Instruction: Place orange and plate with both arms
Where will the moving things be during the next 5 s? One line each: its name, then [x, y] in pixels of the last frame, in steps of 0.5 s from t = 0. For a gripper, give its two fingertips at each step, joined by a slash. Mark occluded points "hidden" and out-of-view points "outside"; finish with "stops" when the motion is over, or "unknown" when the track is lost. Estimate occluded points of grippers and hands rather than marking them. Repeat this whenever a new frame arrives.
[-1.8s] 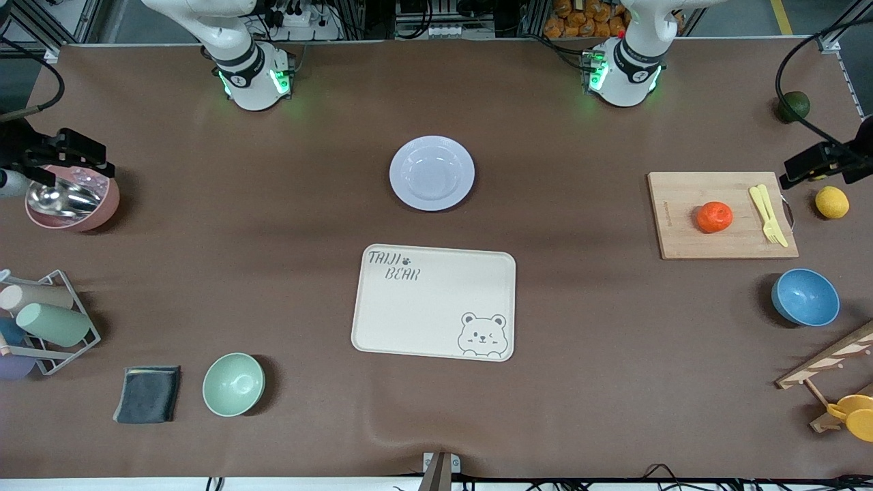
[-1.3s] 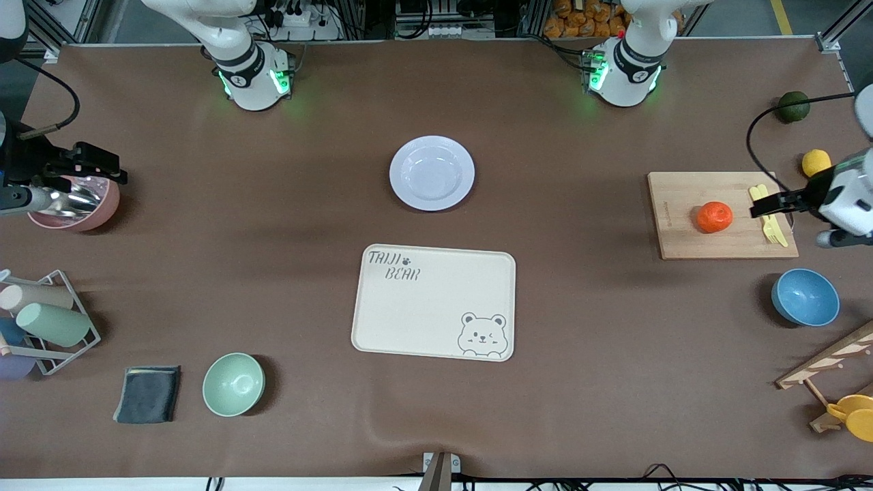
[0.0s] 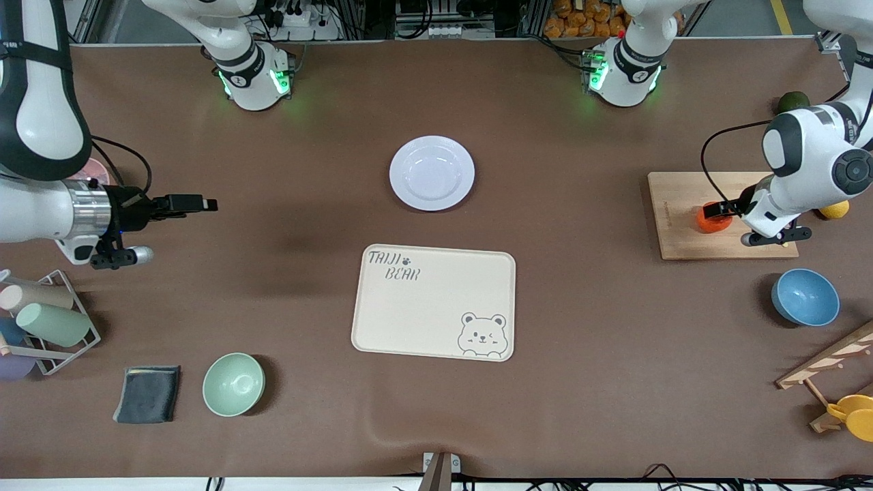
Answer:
orange: [713, 217] [712, 220] [711, 223] [689, 223] [590, 211] hidden hidden hidden [431, 173] stops
robot's left gripper: [708, 216]/[744, 211] [701, 218]/[736, 213] [703, 219]/[729, 215] [688, 225]/[717, 224] [576, 209]/[606, 206] [465, 173]/[492, 166] [429, 156]/[453, 148] [417, 175]/[440, 165] [414, 185]/[445, 170] [458, 198]/[494, 179] [559, 232]/[602, 213]
robot's right gripper: [188, 212]/[217, 205] [215, 213]/[240, 209] [239, 212]/[257, 210] [250, 213]/[264, 211] [277, 213]/[292, 209] [303, 208]/[316, 201] [328, 208]/[343, 199] [344, 211]/[360, 204] [364, 209]/[380, 200] [372, 203]/[388, 194] [379, 196]/[393, 187]

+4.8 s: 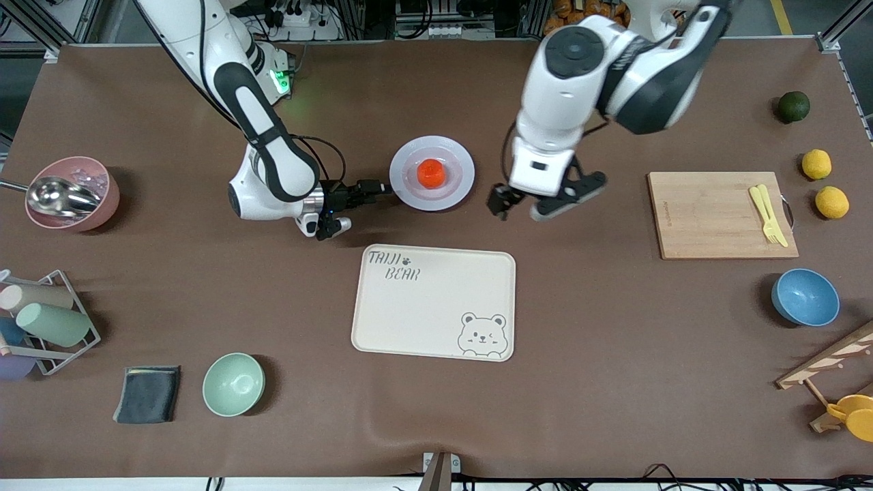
orange: [431, 173] [431, 173] [431, 173] [431, 175] [433, 181] [443, 179] [441, 204] [439, 230] [438, 266] [437, 290] [435, 303]
pale lavender plate: [432, 173] [432, 173] [432, 173] [433, 173] [434, 173] [437, 171] [437, 195] [438, 219] [438, 254] [436, 278] [434, 292]
robot's left gripper: [505, 217]/[544, 198] [620, 241]/[666, 223] [672, 230]/[724, 214] [718, 217]/[775, 207] [788, 178]/[849, 176] [778, 173]/[838, 172] [780, 172]/[840, 171] [780, 172]/[840, 171] stops
robot's right gripper: [377, 197]/[392, 188] [386, 193]/[398, 185] [392, 188]/[403, 181] [400, 184]/[409, 179] [407, 183]/[408, 182] [411, 181]/[412, 179] [413, 186]/[415, 185] [408, 222]/[409, 221] [410, 255]/[411, 255] [403, 284]/[405, 284] [405, 288]/[407, 288]

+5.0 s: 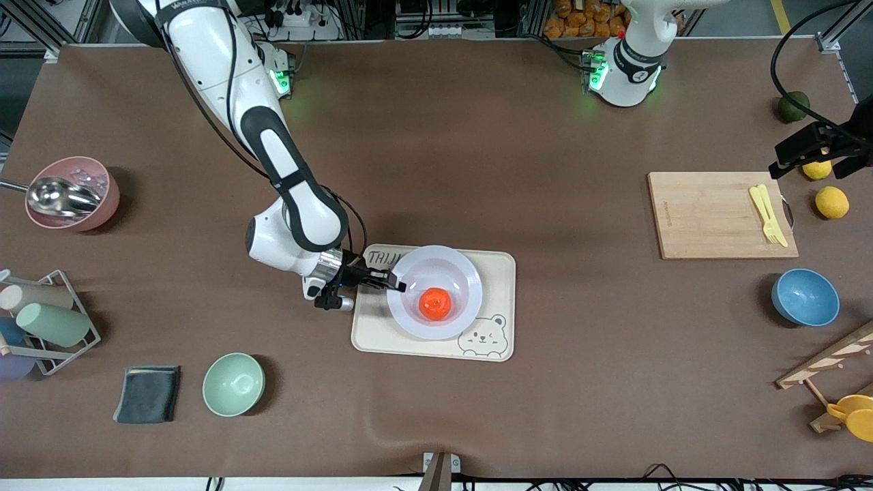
robot's right gripper: [405, 288]/[407, 288] [403, 288]/[411, 288] [395, 290]/[408, 289] [379, 281]/[393, 282] [328, 272]/[345, 273] [250, 264]/[275, 263] [147, 272]/[178, 264] [68, 246]/[115, 230] [37, 213]/[91, 198] [36, 199]/[92, 186] [48, 196]/[103, 183]

